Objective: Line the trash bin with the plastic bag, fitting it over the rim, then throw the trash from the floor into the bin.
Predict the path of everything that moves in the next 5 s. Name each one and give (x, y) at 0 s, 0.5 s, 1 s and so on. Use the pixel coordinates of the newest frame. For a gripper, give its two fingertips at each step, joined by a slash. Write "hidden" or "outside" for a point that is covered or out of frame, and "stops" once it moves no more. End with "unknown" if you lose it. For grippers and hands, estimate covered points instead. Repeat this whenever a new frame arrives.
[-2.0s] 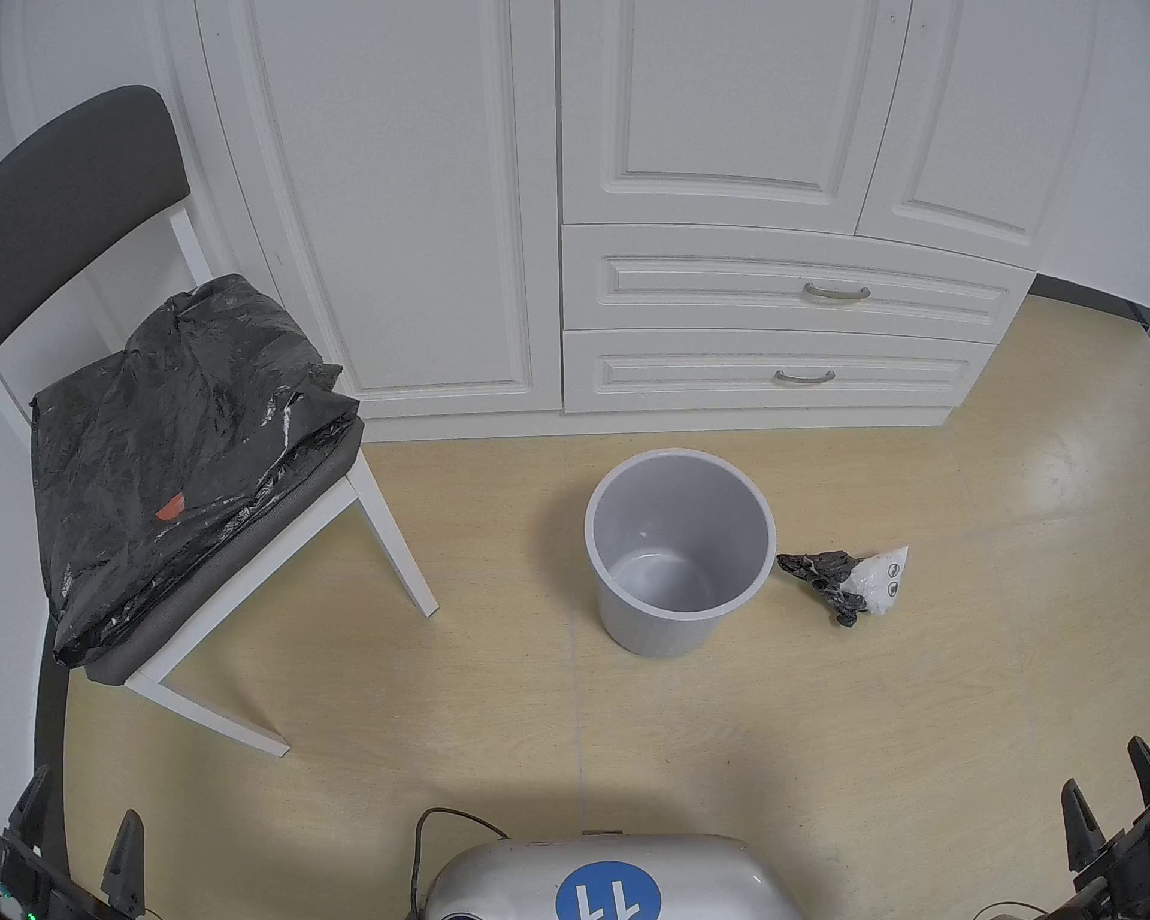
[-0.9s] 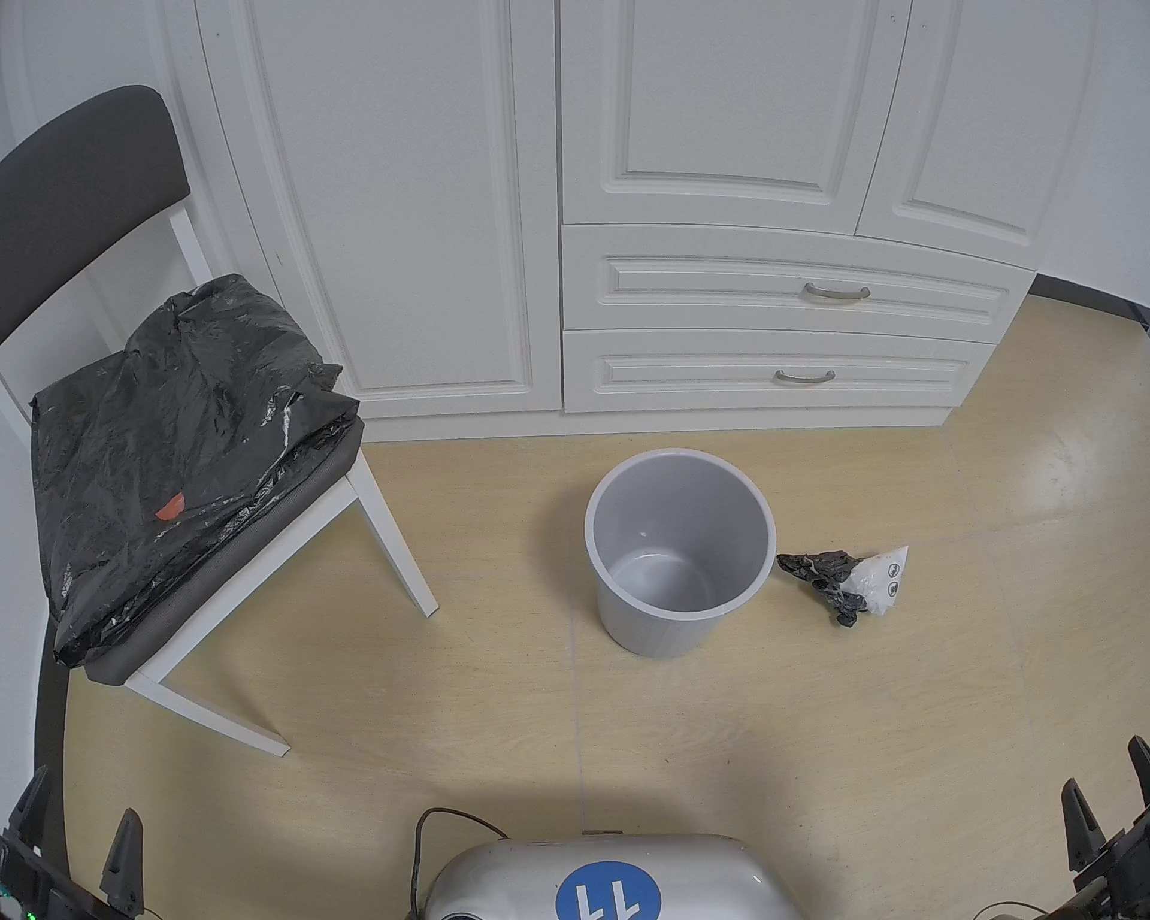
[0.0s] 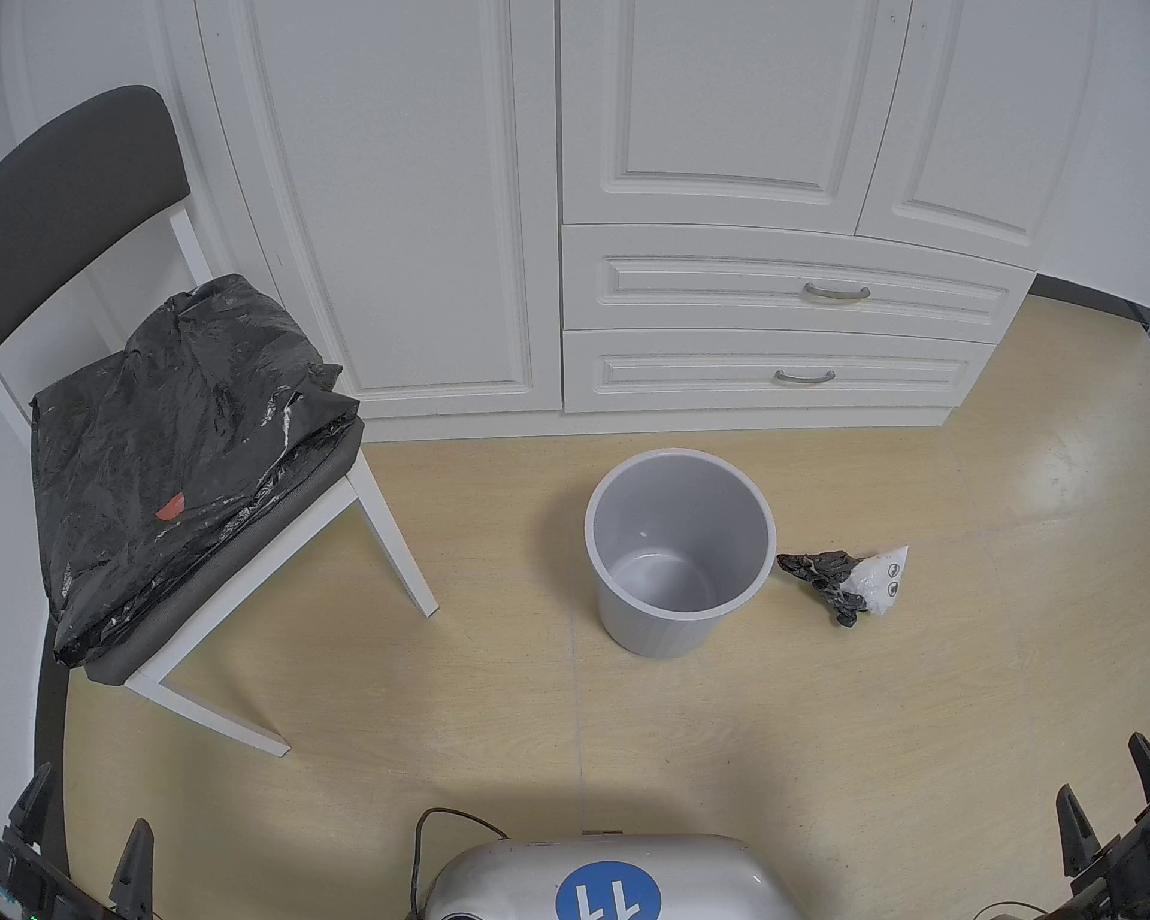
robot's left gripper: (54, 769)/(142, 821) (35, 753)/(114, 798) outside/(64, 710) outside/(63, 578) outside/(66, 642) (2, 618)/(68, 659) (9, 634)/(72, 662) (4, 610)/(64, 612) (15, 619)/(75, 610) (44, 616)/(53, 615) (71, 585)/(74, 585)
robot's right gripper: (1065, 789)/(1132, 739) (1098, 761)/(1147, 722) (1102, 736)/outside (1095, 546)/(1148, 539) (1033, 545)/(1091, 547) (1010, 559)/(1069, 560) (1008, 558)/(1067, 559) (1014, 553)/(1072, 554) (1020, 550)/(1076, 550) stops

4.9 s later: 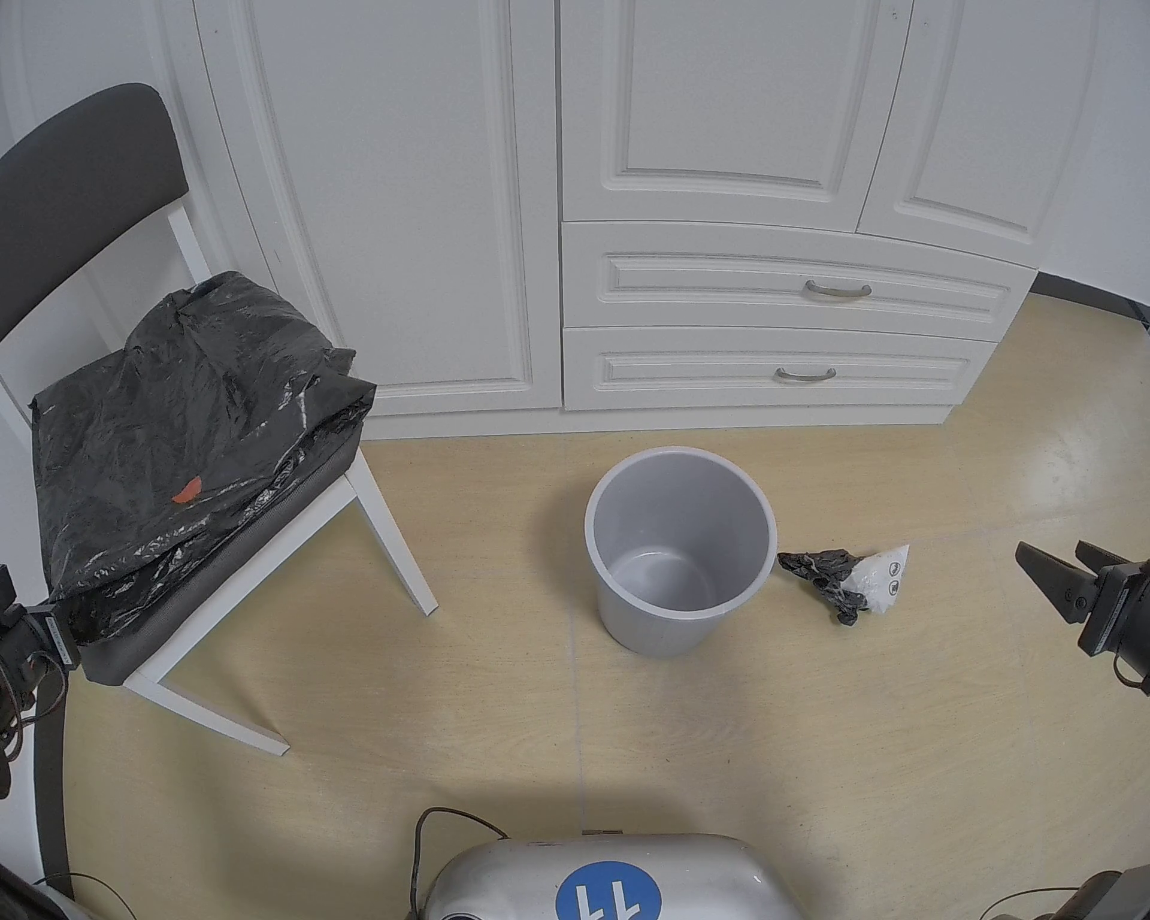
black plastic bag: (189, 447) (231, 450) (282, 464) (314, 441) (323, 440) (324, 445) (312, 442) (306, 440) (289, 429) (280, 422) (301, 433)
robot's left gripper: (65, 597)/(68, 596) (120, 514)/(123, 514) (126, 439)/(128, 439) (100, 322)/(100, 320) (95, 319)/(95, 317) (69, 299)/(68, 296) (56, 292)/(54, 289) (49, 278)/(47, 275) (21, 243)/(18, 239) (21, 244)/(18, 240) (26, 251)/(23, 247)
robot's right gripper: (1023, 549)/(1078, 548) (991, 518)/(1050, 506) (848, 510)/(928, 479) (668, 592)/(777, 550) (632, 545)/(745, 533) (627, 520)/(735, 525) (609, 472)/(707, 503) (600, 486)/(696, 516) (593, 496)/(689, 523) (594, 475)/(686, 505) (642, 485)/(650, 488)

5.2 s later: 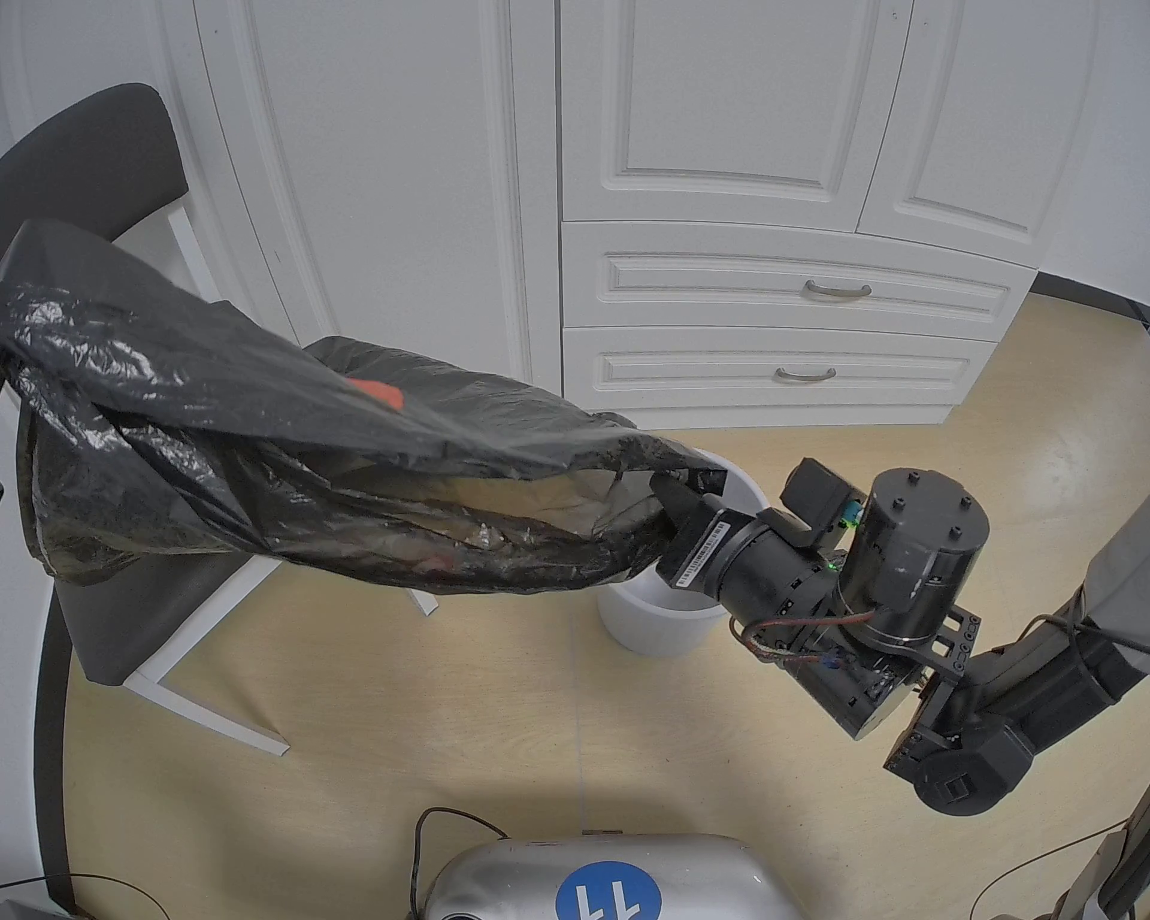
black plastic bag: (309, 437) (465, 481) (612, 514) (719, 516) (790, 520) (800, 514) (777, 517) (755, 521) (707, 524) (688, 550) (679, 555)
robot's left gripper: (43, 271)/(41, 267) (185, 402)/(186, 401) (385, 532)/(390, 533) (542, 448)/(548, 448) (618, 388)/(624, 387) (665, 400)/(670, 398) (697, 446)/(703, 445) (632, 439)/(636, 437) (587, 443)/(590, 440) (594, 529)/(598, 528) (554, 569)/(625, 560)
robot's right gripper: (658, 477)/(662, 479) (757, 455)/(762, 456) (883, 428)/(888, 429) (912, 474)/(916, 473) (952, 441)/(956, 441) (972, 430)/(976, 429) (969, 437)/(973, 436) (850, 408)/(854, 407) (760, 408)/(765, 408) (675, 473)/(680, 472) (648, 494)/(652, 493)

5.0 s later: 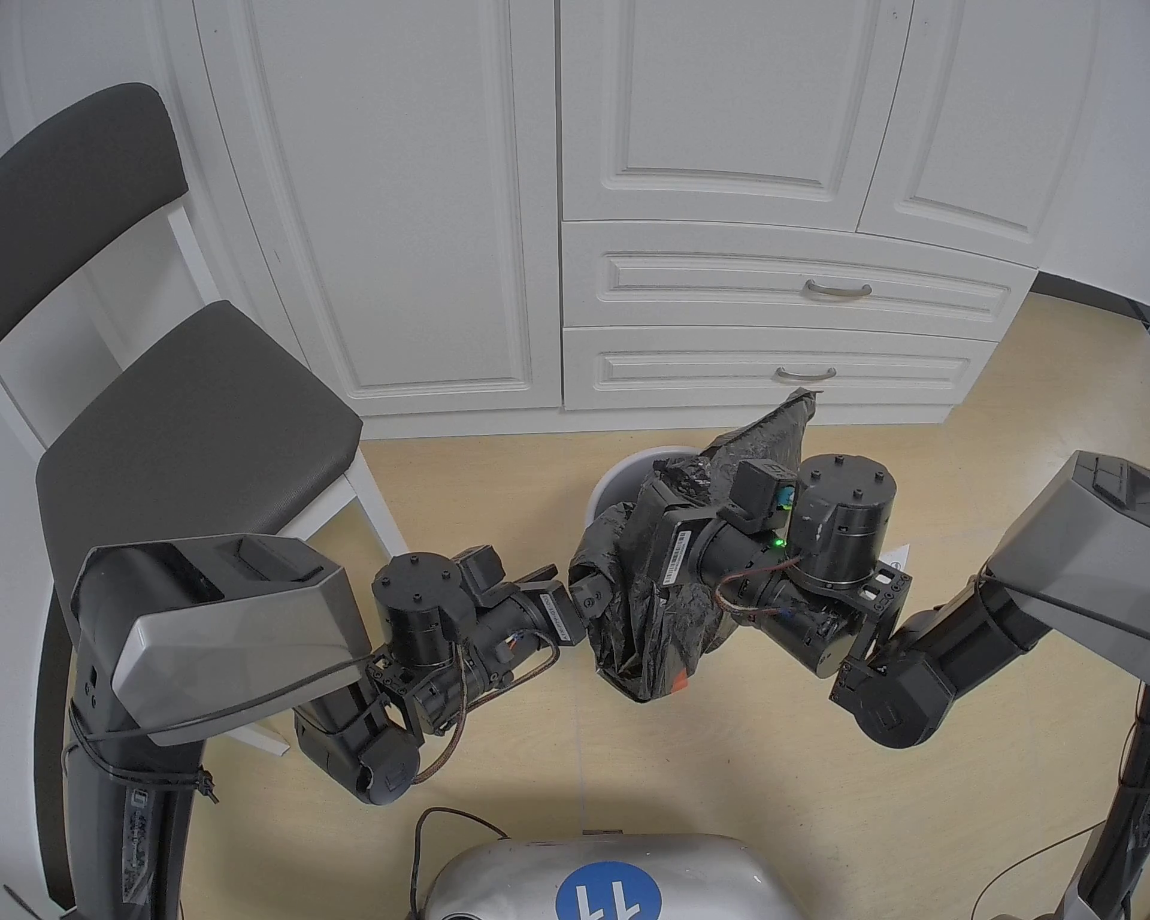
black plastic bag: (679, 555) (679, 552) (680, 550) (681, 548) (678, 546) (674, 543) (670, 541) (671, 540) (672, 535) (673, 521) (672, 522)
robot's left gripper: (554, 569)/(625, 560) (553, 594)/(619, 595) (553, 582)/(618, 584) (552, 574)/(619, 576) (567, 591)/(636, 595) (580, 587)/(647, 592) (589, 585)/(656, 591) (624, 587)/(628, 587) (610, 564)/(614, 565) (597, 551)/(600, 551) (625, 565)/(629, 565)
robot's right gripper: (648, 494)/(652, 493) (660, 481)/(665, 481) (676, 465)/(680, 465) (673, 469)/(677, 470) (662, 466)/(666, 466) (648, 473)/(652, 474) (638, 479)/(642, 480) (639, 478)/(643, 478) (690, 443)/(695, 443) (718, 429)/(723, 430) (641, 419)/(730, 429)

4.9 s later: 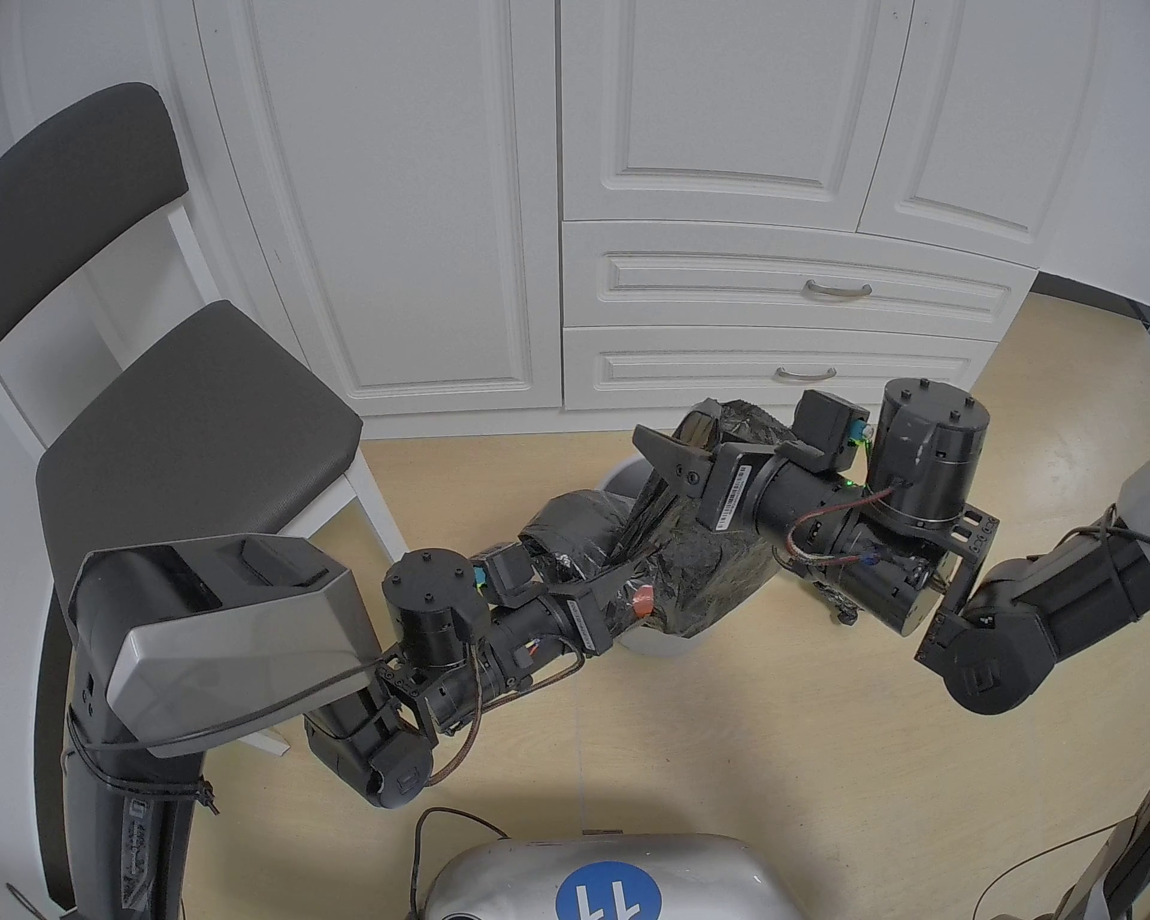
black plastic bag: (670, 528) (677, 498) (665, 489) (663, 493) (663, 495) (652, 492) (622, 507) (620, 512) (640, 504) (661, 496) (669, 497)
robot's left gripper: (623, 566)/(627, 567) (600, 533)/(604, 533) (568, 519)/(572, 519) (570, 554)/(574, 555) (564, 540)/(568, 541) (560, 541)/(564, 542) (546, 555)/(550, 556) (534, 538)/(538, 538) (587, 515)/(591, 515) (625, 489)/(629, 489) (672, 496)/(676, 496)
robot's right gripper: (640, 431)/(725, 438) (737, 353)/(815, 381) (770, 349)/(838, 389) (820, 377)/(823, 379) (866, 399)/(869, 401) (821, 440)/(824, 442) (708, 488)/(711, 490) (675, 541)/(679, 543) (734, 517)/(738, 519) (775, 462)/(778, 464) (800, 437)/(803, 439)

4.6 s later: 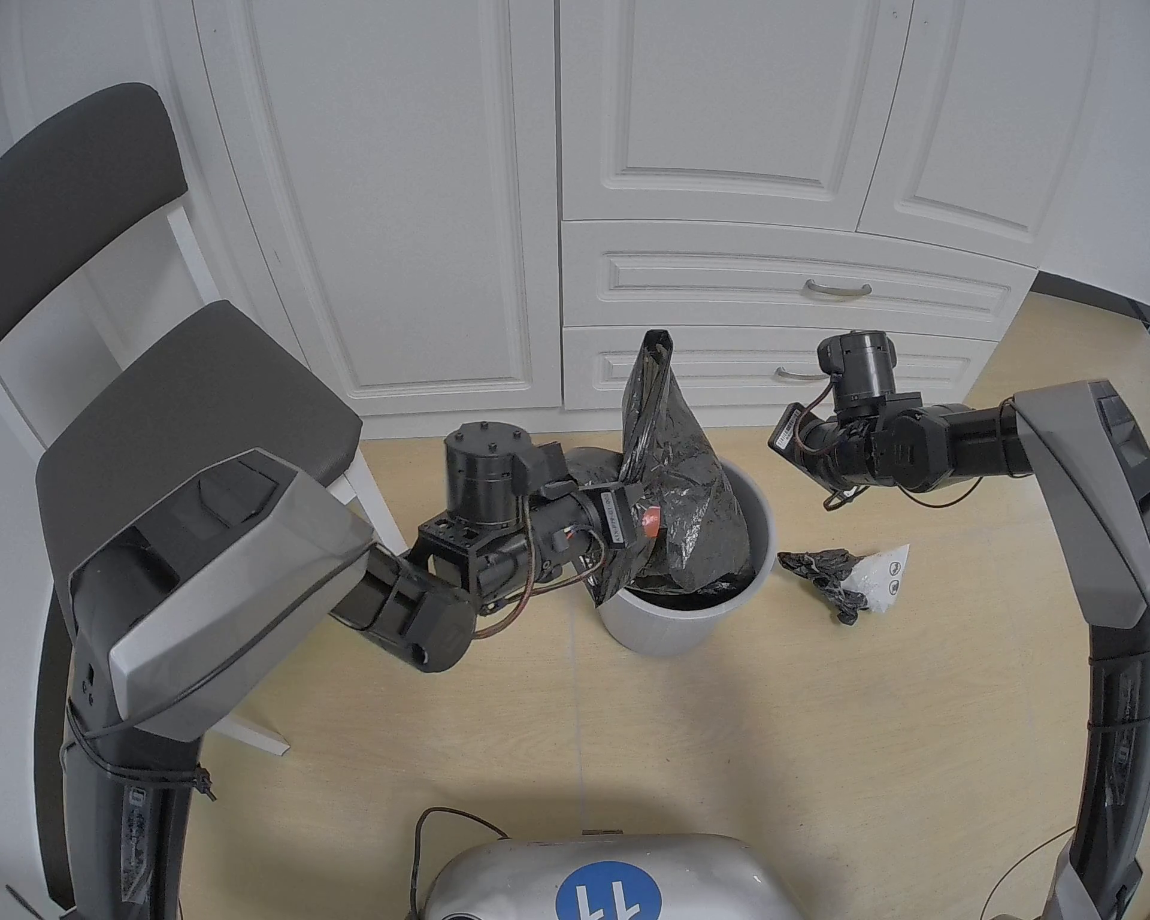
black plastic bag: (665, 494) (670, 498) (674, 503) (679, 507) (676, 510) (672, 514) (672, 514) (672, 515) (674, 516) stops
robot's left gripper: (634, 488)/(639, 487) (677, 502)/(682, 502) (687, 535)/(697, 535) (646, 499)/(731, 494) (574, 501)/(668, 500) (493, 513)/(581, 516) (487, 518)/(574, 521) (487, 526)/(574, 529) (499, 522)/(583, 524) (518, 520)/(602, 523) (548, 498)/(614, 499)
robot's right gripper: (784, 453)/(787, 455) (803, 436)/(806, 439) (804, 440)/(808, 442) (805, 443)/(808, 445) (768, 461)/(771, 462) (724, 489)/(728, 490) (713, 447)/(770, 470) (684, 468)/(759, 496) (699, 468)/(746, 491) (721, 480)/(724, 482) (725, 473)/(729, 475)

